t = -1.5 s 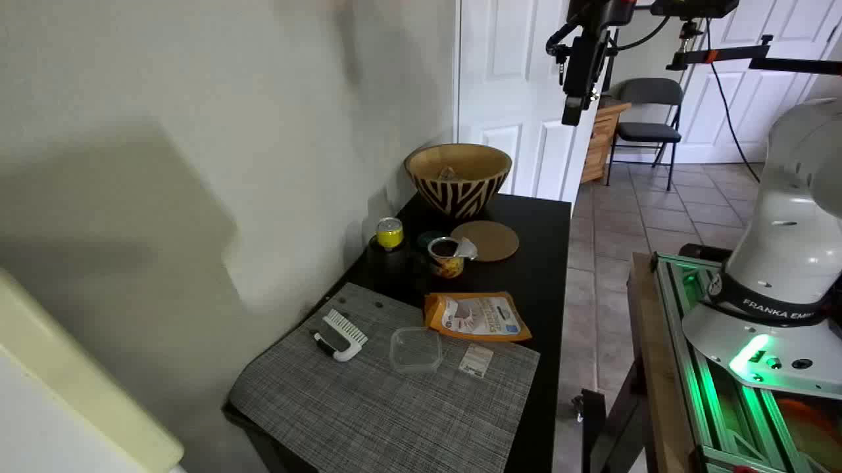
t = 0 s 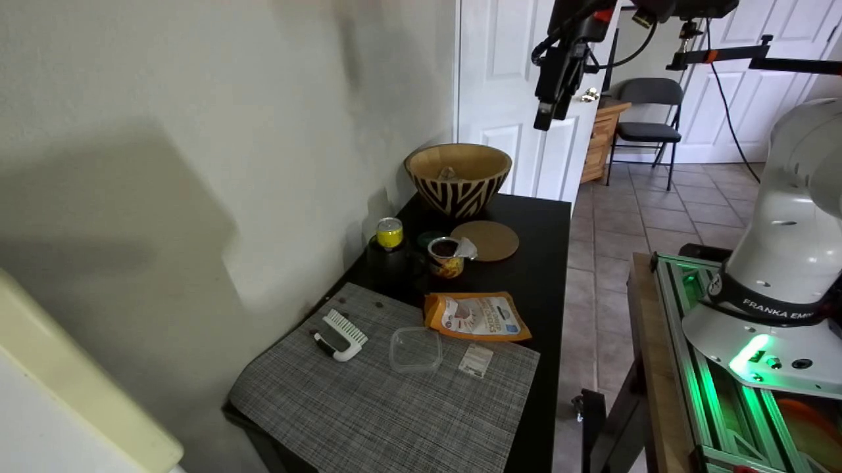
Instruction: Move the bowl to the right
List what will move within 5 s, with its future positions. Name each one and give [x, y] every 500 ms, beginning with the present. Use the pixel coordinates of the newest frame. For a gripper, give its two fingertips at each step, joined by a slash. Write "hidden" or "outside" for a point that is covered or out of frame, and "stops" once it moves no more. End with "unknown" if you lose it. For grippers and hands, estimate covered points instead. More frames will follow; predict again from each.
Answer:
clear plastic bowl: [416, 349] [416, 349] [416, 349] [416, 349] [416, 349] [416, 349] [416, 349] [416, 349] [414, 350] [406, 345] [408, 315]
gripper: [557, 120]/[541, 130] [517, 164]/[510, 182] [504, 190]/[506, 212] [481, 212]/[488, 240] [441, 280]/[452, 319] [426, 321]/[436, 363] [416, 333]/[427, 376] [401, 345]/[407, 387] [399, 367]/[401, 388] [396, 379]/[396, 384] [380, 339]/[380, 343]

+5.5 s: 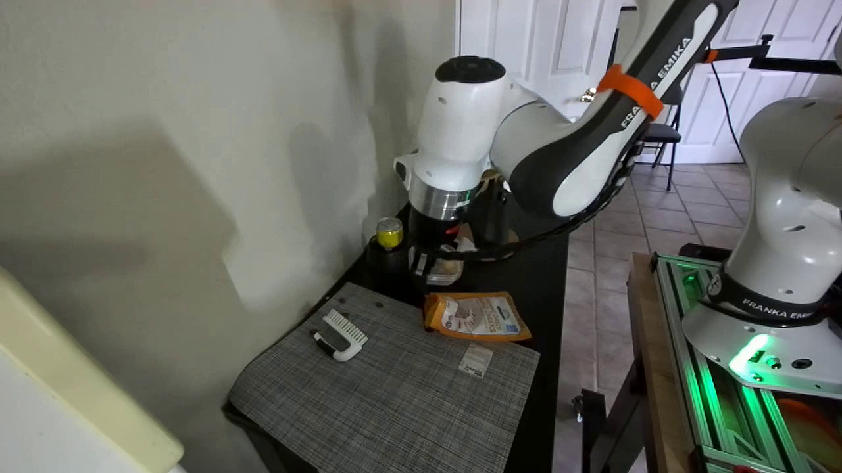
clear plastic bowl: [439, 268] [482, 249] [512, 239] [533, 221] [530, 208] [520, 220] [518, 228] [520, 232] [506, 215] [496, 221] [491, 233]
gripper: [420, 281]/[419, 284] [492, 256]/[490, 259] [486, 249]/[485, 252] [521, 231]/[519, 233] [516, 213]/[514, 215] [501, 227]/[500, 230] [509, 238]/[508, 240] [516, 248]/[517, 251] [499, 221]/[499, 224] [490, 230]/[490, 233] [487, 233]/[487, 234]

